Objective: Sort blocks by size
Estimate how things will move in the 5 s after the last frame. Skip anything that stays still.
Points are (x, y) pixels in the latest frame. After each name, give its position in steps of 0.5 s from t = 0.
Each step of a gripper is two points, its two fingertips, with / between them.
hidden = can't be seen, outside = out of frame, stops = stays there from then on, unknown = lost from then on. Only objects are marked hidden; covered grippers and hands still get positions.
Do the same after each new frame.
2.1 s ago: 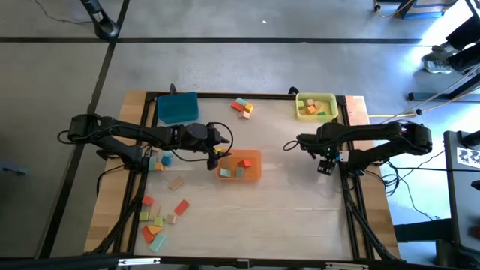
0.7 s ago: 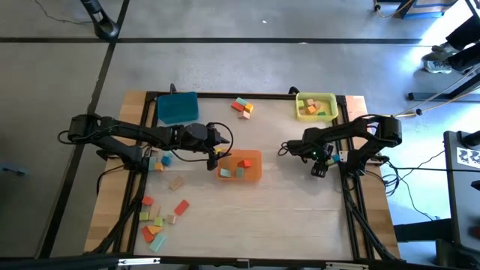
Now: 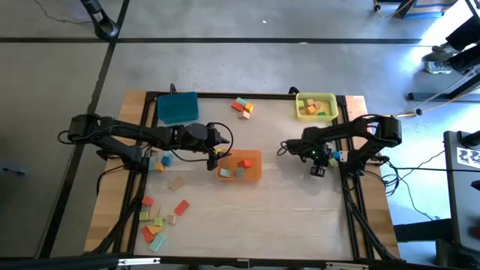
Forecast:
robot's right gripper: (326, 163)/(327, 160) (332, 168)/(334, 156) (328, 169)/(325, 156) (327, 171)/(324, 159) (331, 172)/(328, 160) (332, 169)/(329, 159) (329, 165)/(327, 160) (316, 159)/(315, 152) (318, 132)/(320, 126) (311, 111)/(315, 106) (304, 103)/(310, 98)

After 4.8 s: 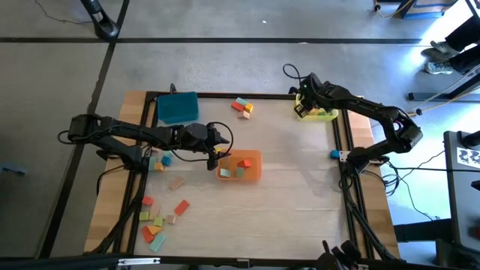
yellow cube: (248, 107) (248, 107) (248, 107) (248, 107) (248, 107) (248, 107) (251, 104) (254, 101) (267, 97) (283, 94) hidden
robot's left gripper: (229, 143)/(231, 154) (229, 143)/(230, 154) (222, 125)/(224, 136) (220, 116)/(223, 127) stops
robot's right gripper: (307, 102)/(312, 98) (301, 104)/(311, 97) (275, 96)/(285, 87) (258, 102)/(266, 92) (252, 106)/(258, 96) (248, 111)/(255, 101) (249, 109)/(254, 101) (251, 107)/(253, 103) (265, 101)/(268, 97) (301, 103)/(306, 100) (307, 110)/(313, 106)

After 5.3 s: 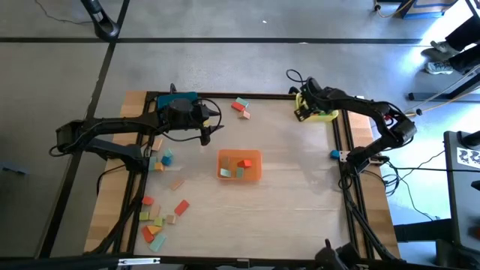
robot's right gripper: (305, 112)/(315, 106) (303, 122)/(314, 114) (317, 154)/(327, 144) (330, 160)/(337, 148) (333, 162)/(339, 150) (330, 163)/(336, 151) (334, 165)/(338, 155) (335, 162)/(337, 157) (325, 153)/(328, 148) (297, 137)/(300, 133) (300, 118)/(305, 114)

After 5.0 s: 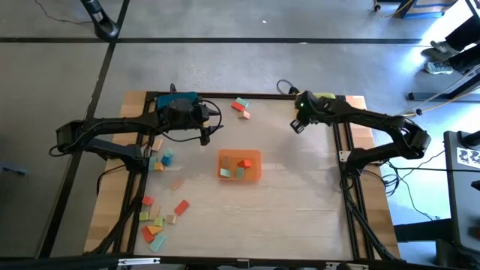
robot's left gripper: (220, 115)/(223, 126) (220, 115)/(223, 126) (220, 115)/(223, 125) (220, 115)/(223, 126) (221, 114)/(223, 125) (222, 110)/(225, 123) (197, 138)/(200, 151) (177, 146)/(184, 155) (166, 148)/(174, 158) (166, 152)/(170, 158) (177, 148)/(179, 154)
robot's right gripper: (301, 117)/(306, 113) (308, 105)/(314, 103) (308, 106)/(313, 105) (306, 106)/(313, 104) (303, 102)/(313, 98) (281, 117)/(289, 108) (269, 124)/(275, 114) (266, 124)/(272, 115) (266, 126)/(272, 116) stops

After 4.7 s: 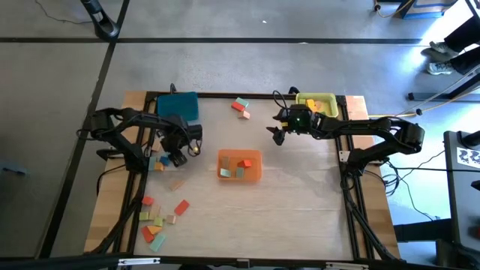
teal cube: (167, 153) hidden hidden (234, 125) hidden hidden hidden (257, 114) hidden hidden hidden
robot's left gripper: (167, 153)/(170, 157) (187, 143)/(189, 148) (223, 125)/(224, 132) (239, 126)/(239, 132) (243, 126)/(243, 131) (243, 127)/(243, 132) (242, 125)/(243, 130) (227, 112)/(229, 119) (219, 115)/(223, 123) stops
robot's right gripper: (267, 128)/(273, 118) (266, 128)/(272, 118) (255, 128)/(258, 114) (249, 130)/(251, 116) (238, 134)/(239, 120) (235, 134)/(235, 123) (235, 133)/(235, 126) (252, 113)/(255, 107) (298, 100)/(302, 96) (317, 106)/(322, 104) (314, 105)/(324, 102)

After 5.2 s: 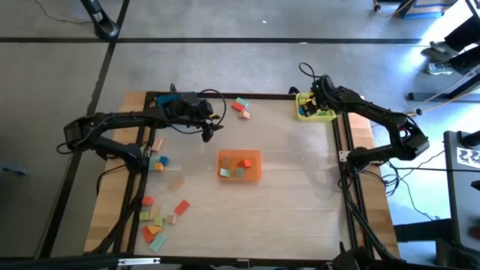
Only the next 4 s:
blue cube: (164, 160) (164, 160) (164, 160) (164, 160) (164, 160) (163, 160) (163, 160) hidden (228, 119)
robot's left gripper: (219, 118)/(222, 127) (195, 132)/(200, 139) (173, 146)/(180, 152) (165, 154)/(171, 162) (163, 155)/(166, 164) (160, 156)/(162, 166) (163, 157)/(164, 163) (191, 142)/(191, 148) (231, 116)/(232, 123)
robot's right gripper: (310, 106)/(321, 101) (302, 100)/(313, 94) (299, 98)/(309, 92) (297, 99)/(307, 93) (297, 99)/(307, 93) (297, 99)/(307, 93) (297, 99)/(307, 93) (290, 97)/(298, 91) (276, 111)/(279, 103)

